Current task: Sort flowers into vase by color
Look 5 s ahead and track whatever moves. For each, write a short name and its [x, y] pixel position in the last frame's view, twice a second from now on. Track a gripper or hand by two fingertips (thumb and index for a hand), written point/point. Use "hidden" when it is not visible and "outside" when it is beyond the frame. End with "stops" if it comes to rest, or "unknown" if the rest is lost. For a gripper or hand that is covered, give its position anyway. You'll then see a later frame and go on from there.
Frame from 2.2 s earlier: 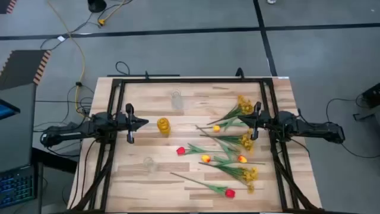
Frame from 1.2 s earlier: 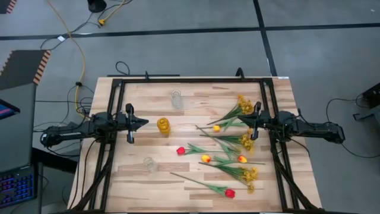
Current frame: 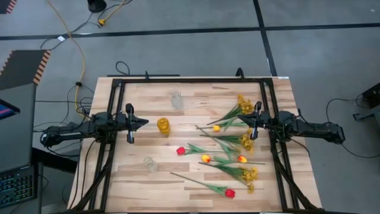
yellow flower bunch: [237, 111] [237, 111] [237, 111] [237, 111] [237, 111] [237, 111] [237, 110] [237, 110] [236, 109] [235, 97] [234, 85]
yellow-orange tulip: [229, 122] [229, 122] [229, 122] [229, 122] [229, 122] [229, 122] [229, 122] [229, 122] [229, 122] [227, 119] [224, 116]
robot's left gripper: [149, 122]/[149, 122] [149, 122]/[149, 122] [149, 122]/[149, 122] [149, 122]/[149, 122] [149, 122]/[149, 122] [149, 122]/[149, 122] [149, 122]/[149, 122] [149, 122]/[149, 122] [149, 122]/[149, 122] [148, 121]/[148, 121] [146, 114]/[146, 117]
robot's right gripper: [237, 117]/[238, 116] [238, 116]/[238, 115] [239, 114]/[241, 107] [241, 111]/[243, 103] [234, 107]/[238, 99] [232, 109]/[234, 101] [230, 113]/[231, 106] [232, 118]/[232, 112] [229, 112]/[229, 111] [229, 104]/[229, 103] [225, 91]/[225, 90]

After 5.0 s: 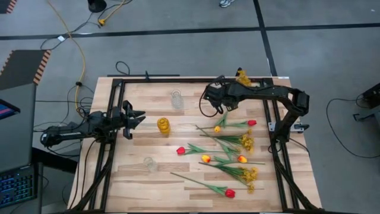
yellow flower bunch: [234, 85] [232, 81] [218, 81] [209, 86] [205, 92] [205, 94] [204, 96] [204, 96] [205, 96] [199, 89] [183, 72]
hand on the left: outside outside outside outside outside outside [289, 52]/[284, 56] [355, 124]/[351, 130] outside outside outside
robot's left gripper: [146, 114]/[146, 117] [144, 111]/[144, 117] [149, 108]/[150, 114] [162, 103]/[163, 110] [176, 105]/[178, 111] [186, 106]/[188, 112] [192, 105]/[194, 111] [193, 107]/[193, 108] [193, 107]/[193, 107] [190, 100]/[191, 101] [177, 83]/[177, 83]
robot's right gripper: [225, 91]/[225, 90] [224, 87]/[223, 86] [211, 84]/[210, 84] [202, 90]/[201, 89] [198, 100]/[197, 99] [197, 102]/[196, 102] [196, 102]/[196, 102] [196, 102]/[196, 102] [197, 103]/[194, 100] [197, 106]/[196, 101] [206, 102]/[207, 96]

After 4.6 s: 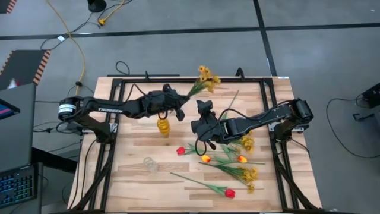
yellow flower bunch: [198, 87] [179, 68] [180, 75] [183, 80] [185, 86] [186, 92] [186, 91] [186, 91] [186, 90] [186, 82] [187, 80]
robot's left gripper: [189, 97]/[190, 98] [172, 80]/[173, 81] [171, 86]/[172, 87] [175, 94]/[175, 94] [176, 98]/[177, 99] [177, 102]/[177, 103] [177, 102]/[177, 103] [177, 102]/[177, 103] [175, 98]/[177, 104] [157, 92]/[161, 100] [156, 98]/[159, 105]
robot's right gripper: [198, 106]/[197, 101] [210, 101]/[213, 95] [206, 100]/[211, 94] [187, 99]/[190, 93] [180, 101]/[181, 94] [178, 104]/[179, 96] [172, 102]/[174, 94] [172, 100]/[173, 96] [173, 95]/[173, 94] [176, 84]/[177, 83] [178, 83]/[178, 82]

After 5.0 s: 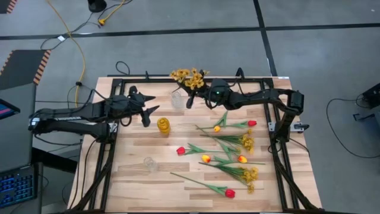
yellow flower bunch: [187, 80] [185, 84] [185, 84] [186, 82] [186, 82] [183, 86] stops
robot's right gripper: [178, 83]/[178, 82] [179, 85]/[179, 84] [179, 87]/[180, 86] [180, 86]/[180, 85] [180, 87]/[181, 85] [179, 90]/[182, 84] [182, 93]/[186, 86] [197, 93]/[200, 86] [221, 104]/[223, 96] [226, 115]/[225, 108] [227, 121]/[225, 114]

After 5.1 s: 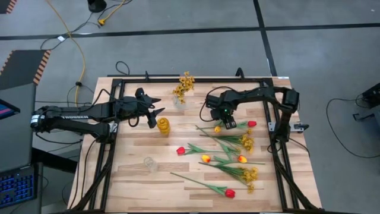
yellow-orange tulip: [226, 117] [227, 117] [221, 113] [215, 109] [209, 106] [202, 103] [201, 106] [201, 105] [193, 104] [185, 103] [166, 102]
robot's left gripper: [161, 100]/[165, 108] [161, 100]/[165, 108] [162, 98]/[165, 106] [165, 100]/[168, 109] [177, 109]/[178, 118] [188, 106]/[189, 115] [198, 102]/[200, 112] [199, 100]/[201, 108] [200, 103]/[200, 105] [194, 103]/[194, 103] [166, 101]/[166, 102]
robot's right gripper: [227, 120]/[225, 114] [228, 118]/[227, 117] [230, 120]/[230, 119] [228, 116]/[228, 116] [212, 107]/[212, 107] [203, 103]/[203, 103] [202, 107]/[202, 106] [202, 107]/[202, 106] [202, 108]/[202, 105] [205, 107]/[206, 99] [207, 109]/[209, 102]

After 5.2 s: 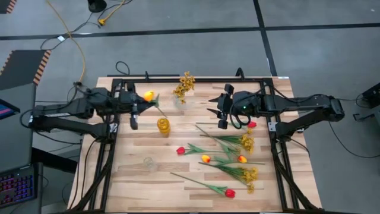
yellow-orange tulip: [154, 102] [152, 100] [153, 100] [155, 100] [157, 100] [159, 99] [162, 103] [165, 107] stops
amber glass vase: [164, 126] [164, 123] [164, 117] stops
robot's left gripper: [156, 102]/[156, 102] [153, 101]/[153, 102] [153, 101]/[154, 101] [152, 96]/[152, 97] [152, 95]/[152, 95] [161, 98]/[161, 99] [162, 102]/[162, 103] [163, 105]/[164, 107] [161, 102]/[164, 110] [151, 102]/[153, 110] [149, 104]/[151, 113]
robot's right gripper: [207, 109]/[209, 102] [207, 109]/[209, 102] [207, 109]/[209, 102] [207, 109]/[209, 102] [207, 110]/[209, 102] [207, 110]/[209, 102] [207, 110]/[209, 102] [207, 110]/[209, 102] [207, 110]/[209, 102] [214, 109]/[216, 102] [222, 119]/[224, 113]

